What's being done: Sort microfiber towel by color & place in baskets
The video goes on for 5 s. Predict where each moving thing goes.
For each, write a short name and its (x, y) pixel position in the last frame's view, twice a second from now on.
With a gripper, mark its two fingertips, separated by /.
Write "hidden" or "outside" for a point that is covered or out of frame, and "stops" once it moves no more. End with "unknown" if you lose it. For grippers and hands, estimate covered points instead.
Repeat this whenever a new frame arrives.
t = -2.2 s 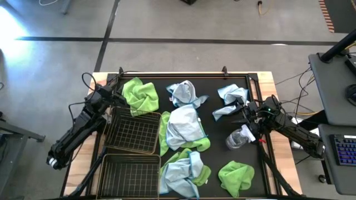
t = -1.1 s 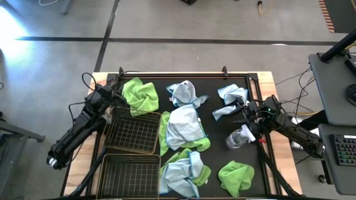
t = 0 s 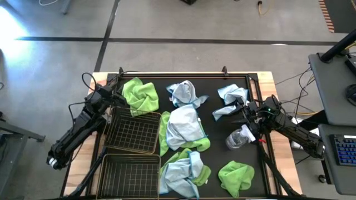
right gripper: (231, 122)/(228, 114) (231, 122)/(228, 114) (231, 122)/(228, 114) (230, 119)/(227, 111) (229, 114)/(228, 105) (229, 107)/(229, 101) (230, 104)/(229, 99) (231, 101)/(230, 96) (231, 99)/(231, 94) (231, 99)/(230, 94) (229, 100)/(228, 96)

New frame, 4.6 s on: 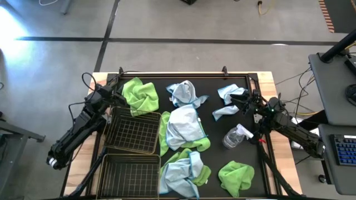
left gripper: (129, 107)/(130, 105) (129, 107)/(130, 105) (129, 107)/(130, 105) (126, 103)/(128, 101) (124, 100)/(125, 97) (122, 98)/(123, 96) (122, 89)/(123, 86) (122, 85)/(123, 81) (124, 86)/(125, 83) (126, 88)/(126, 84) (127, 89)/(127, 86)

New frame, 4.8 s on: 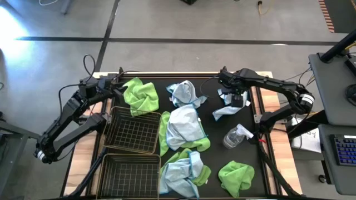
light blue microfiber towel: (232, 101) (232, 101) (232, 101) (232, 101) (232, 102) (231, 102) (210, 96) (192, 93) (185, 95) (183, 98) (181, 101)
left gripper: (127, 89)/(127, 86) (127, 89)/(128, 86) (128, 89)/(128, 86) (128, 89)/(128, 86) (128, 89)/(128, 86) (128, 89)/(128, 86) (131, 87)/(130, 83) (140, 88)/(138, 82) (152, 89)/(151, 84) (164, 91)/(164, 85) (175, 93)/(178, 86)
right gripper: (229, 102)/(228, 93) (229, 102)/(229, 93) (230, 102)/(229, 93) (230, 102)/(230, 95) (230, 100)/(230, 97) (228, 99)/(227, 96) (210, 89)/(209, 86) (194, 84)/(193, 82) (188, 86)/(187, 84) (186, 89)/(185, 87) (183, 92)/(183, 90)

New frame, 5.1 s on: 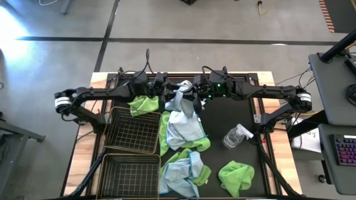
light blue microfiber towel: (181, 101) (176, 103) (171, 105) (163, 108) (151, 116) (138, 123) (131, 128) (132, 129) (134, 131) (136, 129) (137, 129)
left gripper: (177, 93)/(180, 87) (171, 94)/(173, 90) (164, 95)/(165, 93) (155, 100)/(156, 99) (144, 111)/(144, 109) (132, 121)/(133, 119) (126, 127)/(127, 124) (129, 127)/(130, 122) (132, 127)/(133, 121) (125, 113)/(131, 108) (127, 106)/(133, 99)
right gripper: (183, 93)/(182, 91) (187, 94)/(187, 89) (191, 95)/(191, 88) (194, 96)/(195, 88) (197, 96)/(197, 89) (199, 97)/(199, 89) (201, 97)/(201, 90) (202, 99)/(203, 91) (202, 100)/(204, 93) (204, 101)/(206, 94) (205, 103)/(206, 95)

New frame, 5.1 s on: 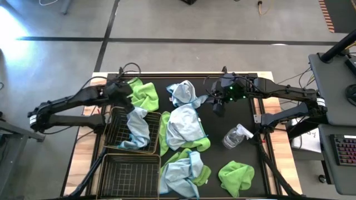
left gripper: (128, 105)/(134, 97) (135, 105)/(141, 98) (135, 101)/(142, 93) (137, 101)/(146, 94) (137, 101)/(146, 95) (137, 99)/(142, 96) (137, 98)/(140, 96) (138, 94)/(141, 92) (140, 87)/(142, 85) (141, 83)/(143, 81) (141, 83)/(143, 82)
right gripper: (205, 103)/(206, 96) (205, 103)/(206, 96) (207, 105)/(205, 96) (208, 107)/(204, 99) (208, 108)/(204, 99) (208, 108)/(204, 99) (208, 108)/(204, 99) (208, 108)/(204, 99) (210, 109)/(207, 101) (214, 111)/(210, 102) (214, 111)/(210, 102)

